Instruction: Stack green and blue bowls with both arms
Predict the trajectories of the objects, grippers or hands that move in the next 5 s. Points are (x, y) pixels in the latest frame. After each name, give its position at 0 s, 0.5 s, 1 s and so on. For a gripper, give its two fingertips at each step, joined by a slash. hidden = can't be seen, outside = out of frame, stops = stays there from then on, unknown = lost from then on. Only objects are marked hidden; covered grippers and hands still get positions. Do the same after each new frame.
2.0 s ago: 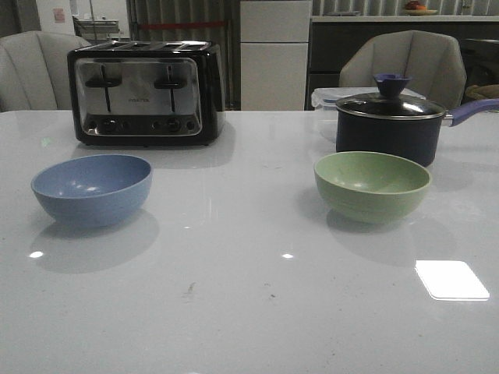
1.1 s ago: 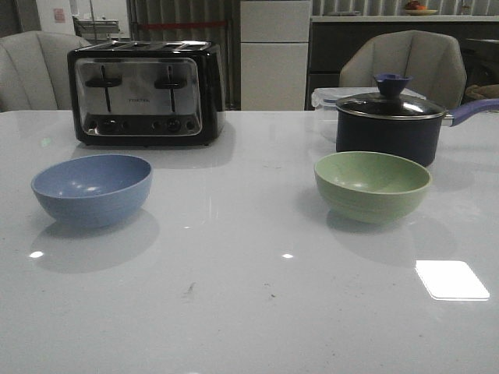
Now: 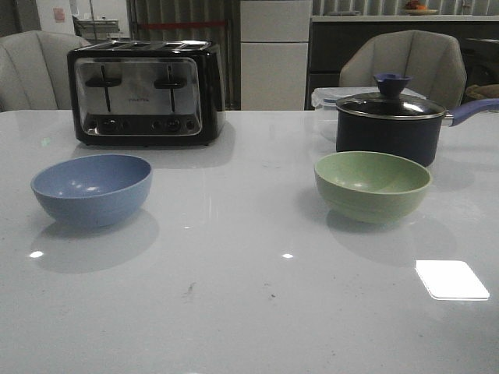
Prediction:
green bowl: (373, 187) (373, 187) (373, 187) (373, 187) (374, 187) (378, 185) (314, 153) (262, 200) (242, 243) stops
robot's right gripper: outside outside outside (466, 126)/outside (404, 168)/(446, 173) (412, 188)/(426, 190) (381, 127)/(394, 128) (280, 202)/(292, 199) (273, 224)/(299, 215) (325, 93)/(362, 87) outside

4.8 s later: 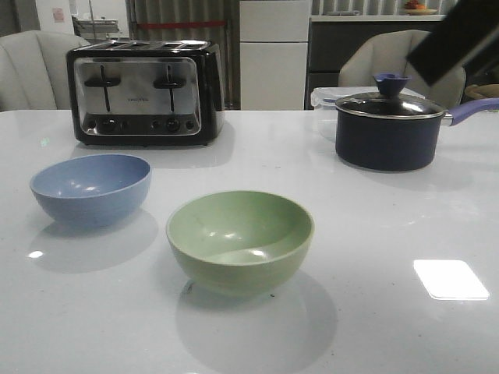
blue bowl: (92, 190) (92, 190) (92, 190) (92, 190) (93, 164) (143, 124) (225, 158) (241, 212) (240, 221) stops
robot's left gripper: outside outside outside/(26, 149) (29, 192)/(71, 197) (49, 187)/(59, 188) (85, 91)/(95, 91) (181, 149)/(192, 150) (195, 205)/(206, 207) (171, 150)/(202, 155) (22, 20)/(59, 22) outside
robot's right gripper: (429, 77)/(467, 69) outside outside outside outside outside outside outside outside outside outside

